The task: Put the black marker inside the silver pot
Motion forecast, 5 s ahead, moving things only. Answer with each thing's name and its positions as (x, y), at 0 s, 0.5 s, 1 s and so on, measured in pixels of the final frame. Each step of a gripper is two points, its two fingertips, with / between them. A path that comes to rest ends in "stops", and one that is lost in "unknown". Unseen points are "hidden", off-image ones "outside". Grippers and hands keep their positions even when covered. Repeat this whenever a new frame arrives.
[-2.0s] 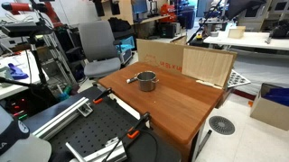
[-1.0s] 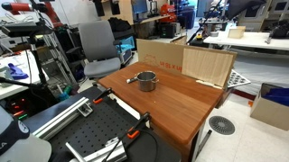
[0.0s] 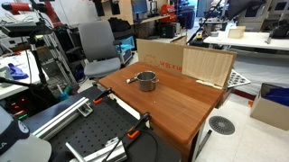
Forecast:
gripper: (117, 14)/(102, 16) (118, 14)/(103, 16) (125, 35)/(112, 31) (125, 51)/(113, 46) (125, 61)/(114, 56) (126, 70)/(115, 66) (128, 75)/(117, 71) (128, 79)/(119, 75) (131, 81)/(122, 77) (128, 81)/(125, 80) (129, 80)/(127, 79)

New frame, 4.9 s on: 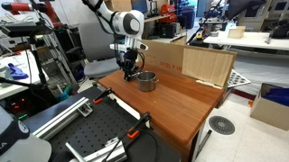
black marker: (132, 79) (134, 73) (129, 67) (127, 68) (126, 68) (127, 67) (127, 67) (129, 68) (131, 69) (132, 69) (133, 73)
gripper: (128, 80)/(126, 79) (130, 76)/(128, 76) (126, 71)/(123, 70) (119, 77)/(116, 76) (120, 72)/(117, 70) (122, 71)/(118, 68) (120, 71)/(117, 68) (122, 72)/(119, 68) (126, 73)/(124, 69) (125, 72)/(124, 68) (125, 75)/(124, 72)

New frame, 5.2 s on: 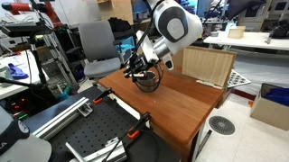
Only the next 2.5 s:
black marker: (133, 75) (136, 75) (142, 77) stops
gripper: (126, 78)/(124, 74) (129, 77)/(127, 73) (135, 78)/(131, 67) (138, 75)/(132, 60) (140, 66)/(132, 52) (140, 67)/(132, 53)

